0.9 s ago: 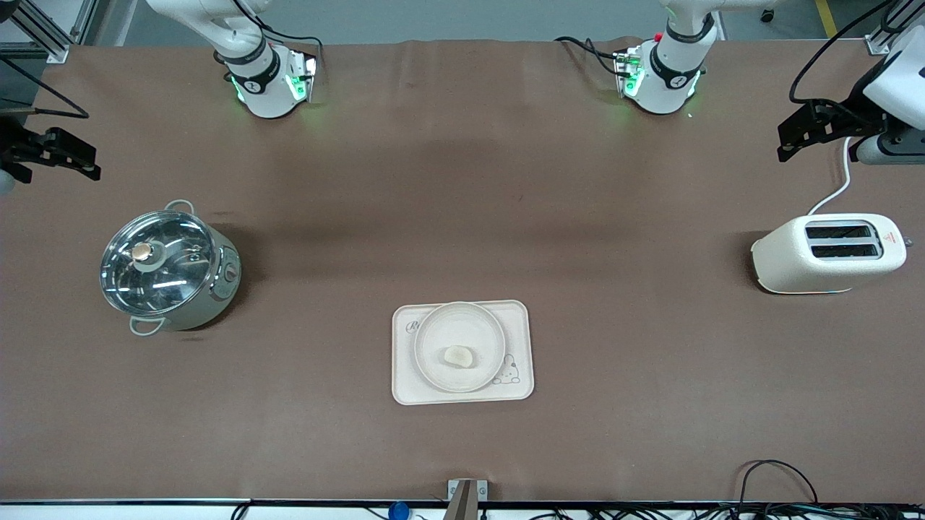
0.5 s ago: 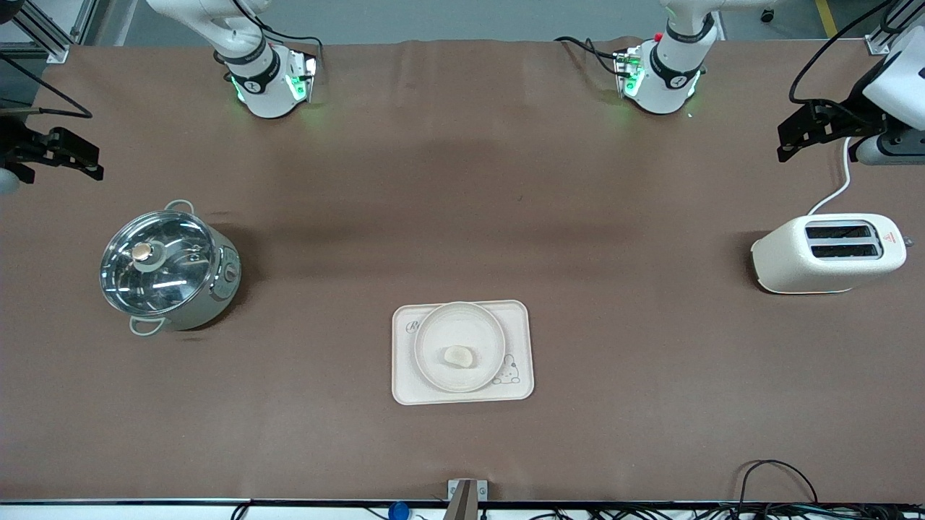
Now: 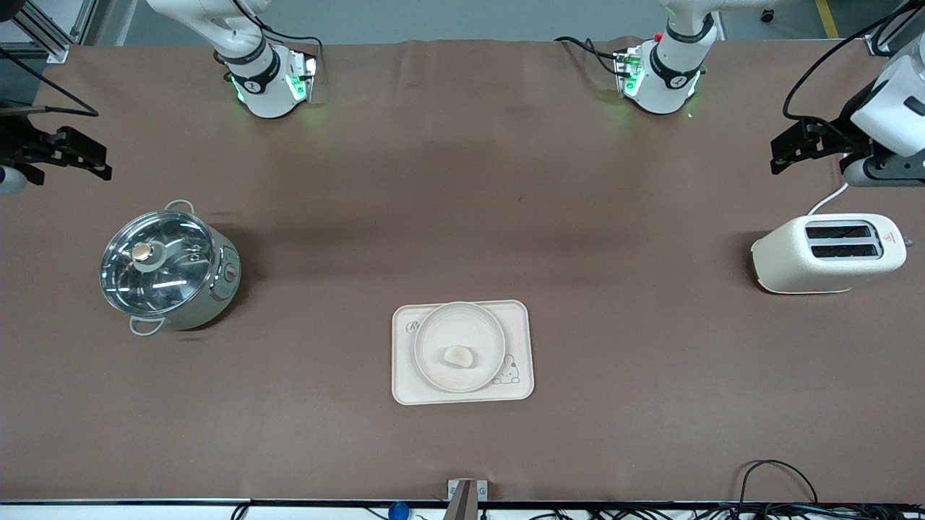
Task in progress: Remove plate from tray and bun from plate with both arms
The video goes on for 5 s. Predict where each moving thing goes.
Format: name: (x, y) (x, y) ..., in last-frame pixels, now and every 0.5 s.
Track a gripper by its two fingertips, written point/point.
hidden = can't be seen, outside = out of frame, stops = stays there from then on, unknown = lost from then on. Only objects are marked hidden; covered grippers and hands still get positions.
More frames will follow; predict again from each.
round white plate: (460, 347) (460, 347) (460, 347) (460, 347) (462, 347) (466, 355) (467, 337) (466, 303) (466, 271) (465, 240) (465, 240)
small pale bun: (457, 357) (457, 357) (457, 357) (457, 357) (460, 357) (462, 376) (462, 367) (463, 332) (463, 298) (464, 264) (464, 264)
robot's left gripper: (775, 170)/(838, 170) (767, 183)/(829, 183) (761, 196)/(822, 196) (747, 211)/(806, 212) (737, 219)/(794, 221) (736, 219)/(792, 221) (735, 219)/(791, 221) (690, 214)/(746, 212) (606, 229)/(654, 215) (524, 262)/(558, 235) (488, 279)/(511, 246)
robot's right gripper: (46, 179)/(108, 175) (175, 242)/(225, 239) (336, 308)/(376, 315) (385, 338)/(420, 348) (410, 344)/(430, 350) (418, 354)/(420, 354) (428, 333)/(429, 333) (424, 281)/(426, 281) (429, 251)/(430, 251) (424, 239)/(430, 239) (414, 238)/(443, 236)

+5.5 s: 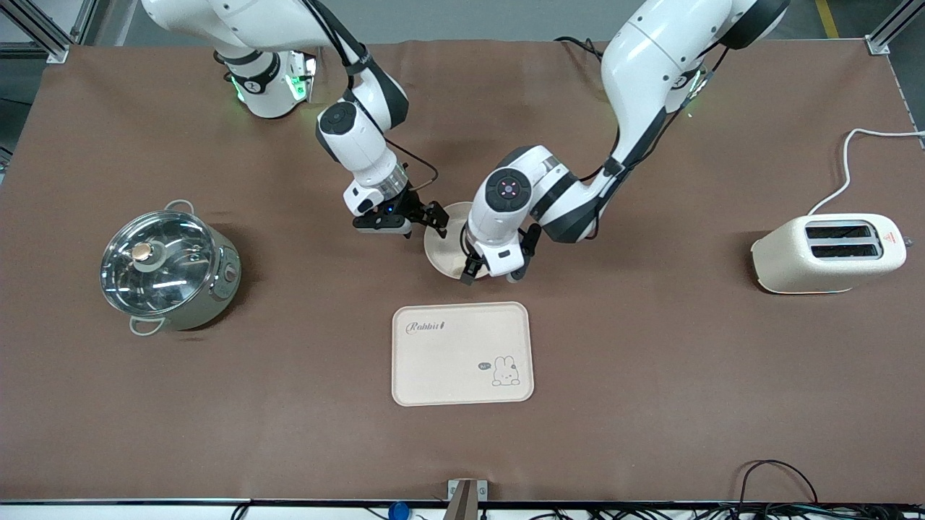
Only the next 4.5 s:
small pale bun: (464, 264) (464, 264) (464, 264) hidden hidden hidden hidden (658, 309) stops
robot's left gripper: (466, 277)/(480, 243) (460, 275)/(469, 243) (459, 270)/(465, 243) (471, 266)/(474, 254) (552, 284)/(556, 269) (637, 308)/(642, 293) (650, 321)/(659, 298) (656, 329)/(681, 297) (693, 310)/(740, 288) (741, 266)/(801, 256)
robot's right gripper: (409, 235)/(442, 235) (347, 222)/(386, 225) (206, 213)/(251, 218) (71, 185)/(129, 190) (71, 186)/(131, 189) (44, 185)/(105, 188) (42, 184)/(104, 187) (45, 184)/(106, 186) stops

